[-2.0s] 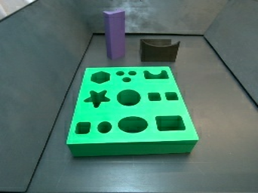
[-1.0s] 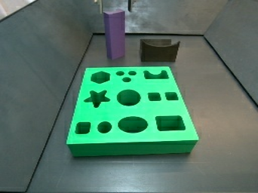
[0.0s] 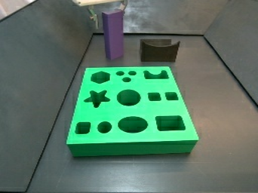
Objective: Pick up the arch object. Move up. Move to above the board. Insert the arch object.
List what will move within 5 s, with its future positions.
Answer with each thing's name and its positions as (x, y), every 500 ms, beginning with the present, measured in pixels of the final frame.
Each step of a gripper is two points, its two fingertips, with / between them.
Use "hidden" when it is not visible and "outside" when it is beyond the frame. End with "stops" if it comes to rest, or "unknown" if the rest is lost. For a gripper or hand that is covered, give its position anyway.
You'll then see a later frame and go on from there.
purple arch block: (113, 35) (111, 35) (109, 36) (110, 33) (109, 22) (116, 10) (119, 5) (120, 1) (121, 0) (132, 8) (152, 27)
gripper: (120, 23)/(99, 28) (114, 25)/(105, 27) (112, 25)/(103, 27) (115, 23)/(106, 25) (114, 8)/(104, 10) outside outside outside outside outside (164, 12)/(145, 13)

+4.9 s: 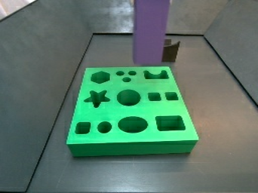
purple arch block: (150, 25) (160, 35) (166, 39) (161, 44) (158, 45) (164, 45) (163, 44) (162, 44) (159, 46) (159, 55) (160, 61)
gripper: (162, 4)/(142, 5) (169, 21)/(151, 23) (174, 24)/(157, 26) (170, 31)/(153, 32) (167, 32)/(150, 33) (173, 32)/(156, 34) (173, 31)/(157, 32) (172, 32)/(156, 32) (168, 34)/(151, 34) (167, 44)/(151, 44) (168, 55)/(153, 54)

